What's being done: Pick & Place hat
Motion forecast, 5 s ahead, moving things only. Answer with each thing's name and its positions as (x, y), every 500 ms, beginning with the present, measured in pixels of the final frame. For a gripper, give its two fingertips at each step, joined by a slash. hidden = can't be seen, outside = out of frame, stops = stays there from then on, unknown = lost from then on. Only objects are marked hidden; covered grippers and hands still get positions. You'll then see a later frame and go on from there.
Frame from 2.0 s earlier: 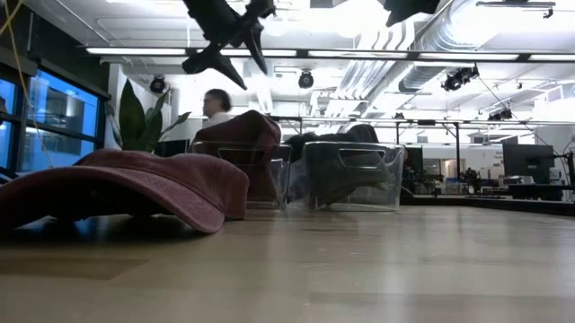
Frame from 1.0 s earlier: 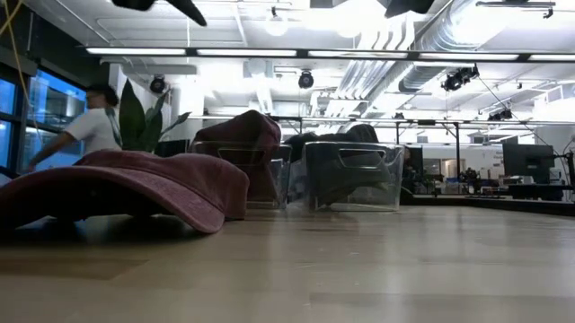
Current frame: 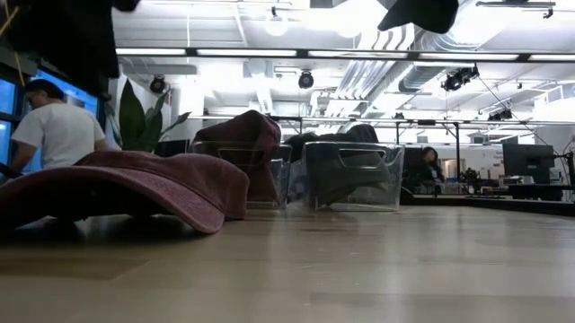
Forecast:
maroon baseball cap: (126, 190) (126, 190) (126, 190) (126, 190) (124, 190) (123, 189) (124, 178) (138, 124) (152, 70) (173, 31) (171, 7)
robot's left gripper: (103, 98)/(120, 83) (148, 150)/(162, 136) (186, 142)/(201, 121) (188, 161)/(209, 135) (183, 185)/(202, 165) (181, 199)/(200, 186) (181, 192)/(182, 191) (202, 131)/(202, 131) (215, 41)/(215, 41) outside outside
robot's right gripper: outside/(380, 26) outside/(385, 21) outside/(386, 19) outside/(386, 19) outside/(386, 19) outside/(386, 19) outside/(385, 20) outside/(385, 20) outside/(383, 14) outside outside

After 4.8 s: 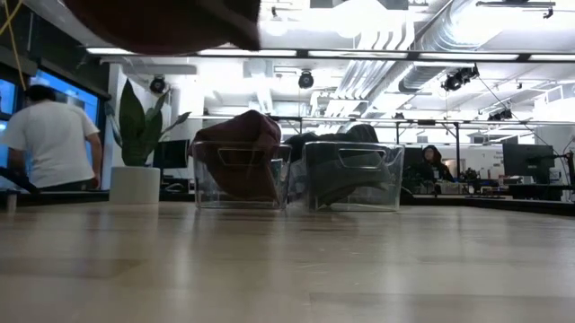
maroon baseball cap: (171, 7) hidden hidden hidden hidden hidden hidden hidden (329, 65) (331, 71) (338, 61)
robot's right gripper: outside outside outside outside outside outside outside outside outside outside (333, 7)/(333, 7)

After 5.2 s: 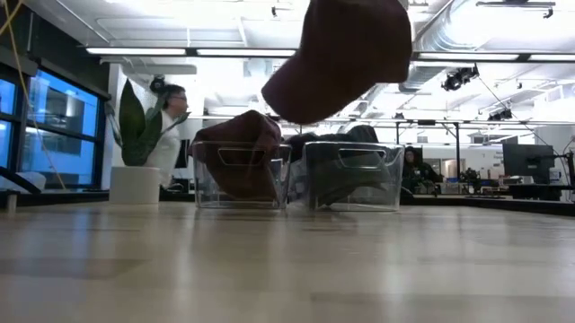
maroon baseball cap: (341, 52) (334, 34) (330, 24) (325, 18) (322, 16) (314, 12) (311, 11) (292, 11) (275, 12) (265, 9) (267, 7)
robot's left gripper: outside outside outside outside outside (299, 1)/outside outside outside outside outside outside

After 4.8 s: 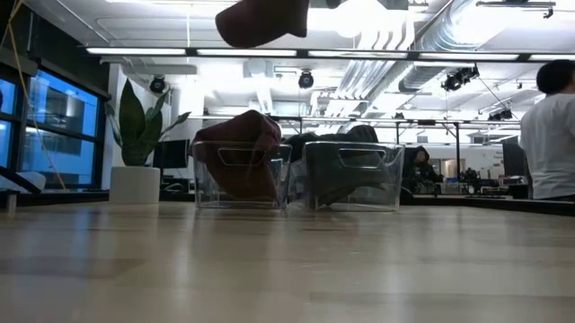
maroon baseball cap: (267, 7) (267, 7) (263, 9) (259, 10) (260, 12) (263, 16) (263, 16) (260, 15) (281, 23) (293, 26) (288, 16)

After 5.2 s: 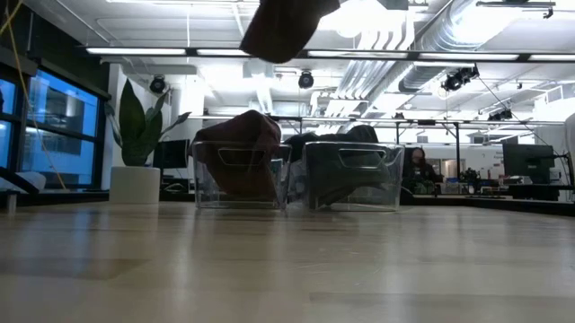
maroon baseball cap: (287, 12) (272, 9) (265, 33) (258, 57) (251, 81) (252, 106) (256, 122) (254, 128) (251, 131) (248, 133) (244, 134)
robot's left gripper: outside outside outside (244, 21)/(244, 21) (252, 52)/(252, 52) (256, 80)/(256, 80) (256, 99)/(256, 99) (258, 106)/(258, 106) (252, 106)/(252, 106) (239, 123)/(239, 123) (229, 107)/(229, 107)

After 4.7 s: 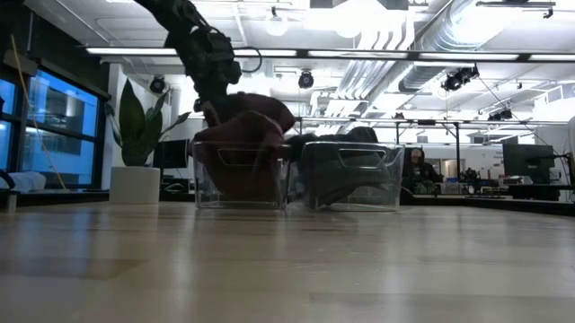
maroon baseball cap: (247, 134) (242, 135) (237, 136) (232, 134) (229, 128) (226, 121) (226, 118) (229, 118) (231, 119) (229, 127) (229, 132)
clear plastic bin with maroon caps: (242, 175) (240, 175) (238, 174) (234, 174) (228, 173) (223, 173) stops
robot's left gripper: (232, 117)/(232, 117) (225, 114)/(225, 114) (225, 122)/(225, 122) (211, 122)/(211, 122) (196, 118)/(196, 118) (207, 109)/(207, 109) (219, 99)/(219, 99) (225, 99)/(225, 99) (232, 96)/(232, 96) (223, 114)/(223, 114) (211, 115)/(211, 115)

